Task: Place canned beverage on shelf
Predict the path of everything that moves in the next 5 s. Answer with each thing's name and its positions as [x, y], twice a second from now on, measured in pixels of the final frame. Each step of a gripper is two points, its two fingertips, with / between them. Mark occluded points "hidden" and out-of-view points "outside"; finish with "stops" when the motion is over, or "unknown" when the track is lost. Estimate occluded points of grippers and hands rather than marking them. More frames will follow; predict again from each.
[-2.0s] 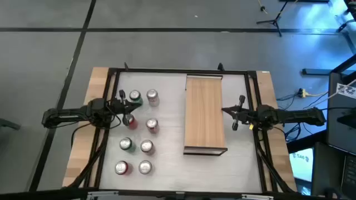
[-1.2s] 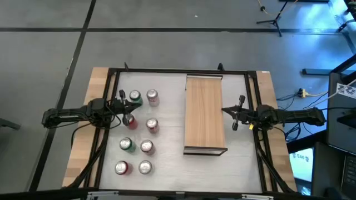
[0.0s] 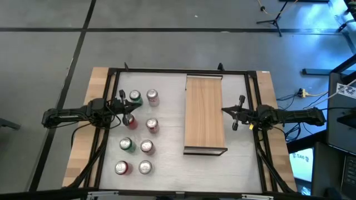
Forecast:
robot's left gripper: [142, 105]/[142, 105] [142, 105]/[142, 105] [139, 97]/[140, 99] [137, 93]/[139, 99] [135, 89]/[136, 95] [145, 80]/[148, 88] [153, 73]/[157, 81] [157, 68]/[162, 75] [153, 79]/[157, 86] stops

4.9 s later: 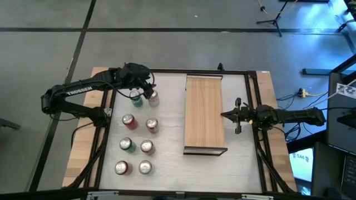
silver beverage can: [153, 98] [153, 98] [153, 98] [153, 98] [153, 98] [153, 98] [153, 97] [155, 95] [162, 87] [170, 83] [178, 82]
robot's left gripper: [150, 78]/[156, 85] [147, 83]/[154, 93] [149, 86]/[156, 96] [148, 89]/[155, 99] [149, 90]/[156, 99] [149, 90]/[156, 99] [151, 91]/[157, 100] [153, 91]/[158, 97] [159, 82]/[165, 89] [167, 77]/[172, 84] [183, 72]/[188, 81]
robot's right gripper: [221, 114]/[221, 114] [221, 114]/[221, 114] [221, 114]/[221, 114] [221, 114]/[221, 114] [221, 114]/[221, 114] [221, 114]/[221, 114] [221, 114]/[221, 114] [221, 113]/[221, 113] [221, 114]/[222, 108] [224, 113]/[225, 101] [226, 112]/[226, 99]

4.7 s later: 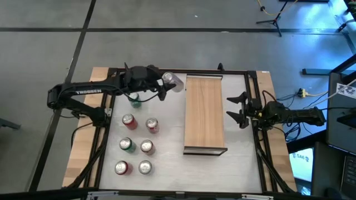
silver beverage can: [174, 82] [181, 82] [188, 81] [194, 81] [195, 82] stops
robot's left gripper: [171, 75]/[176, 84] [190, 71]/[195, 80] [195, 73]/[200, 82] [193, 75]/[198, 83] [194, 76]/[199, 84] [195, 76]/[200, 84] [196, 77]/[201, 86] [195, 75]/[201, 87] [197, 69]/[203, 81] [177, 60]/[182, 75] [169, 67]/[174, 82]
robot's right gripper: [226, 112]/[227, 99] [226, 112]/[226, 100] [225, 113]/[226, 100] [225, 112]/[226, 100] [225, 112]/[226, 100] [224, 112]/[225, 100] [224, 112]/[225, 100] [225, 112]/[226, 100] [229, 106]/[230, 94] [218, 98]/[223, 85] [203, 79]/[212, 67]

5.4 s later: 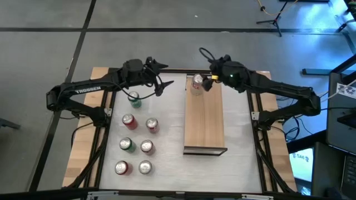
silver beverage can: [197, 84] [197, 84] [197, 84] [197, 84] [197, 84] [203, 85] [210, 85] [215, 83] stops
robot's right gripper: [199, 73]/[208, 62] [196, 78]/[204, 65] [194, 82]/[201, 69] [192, 86]/[199, 73] [193, 85]/[198, 76] [196, 86]/[198, 77] [208, 85]/[207, 75] [215, 84]/[213, 74] stops

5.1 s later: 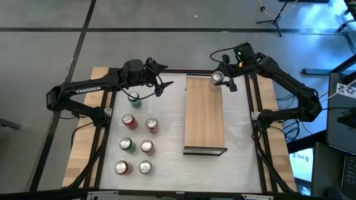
robot's right gripper: [216, 84]/[213, 73] [216, 84]/[214, 71] [215, 83]/[213, 69] [217, 81]/[216, 66] [218, 78]/[219, 63] [218, 77]/[221, 65] [215, 81]/[218, 69] [214, 81]/[218, 69] [213, 81]/[216, 71] stops

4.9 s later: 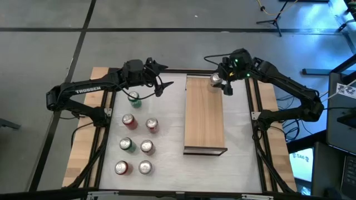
robot's left gripper: [168, 68]/[174, 82] [168, 68]/[174, 82] [168, 68]/[174, 82] [168, 68]/[174, 82] [168, 68]/[174, 82] [168, 68]/[174, 82] [168, 68]/[174, 82] [168, 68]/[174, 82] [173, 79]/[176, 94] [165, 93]/[172, 105] [150, 110]/[160, 116]
robot's right gripper: [214, 86]/[214, 74] [215, 85]/[215, 72] [215, 85]/[215, 72] [214, 85]/[215, 72] [214, 85]/[215, 72] [214, 86]/[215, 71] [214, 84]/[214, 70] [215, 82]/[216, 66] [225, 97]/[219, 81] [227, 100]/[220, 87] [228, 102]/[221, 89]

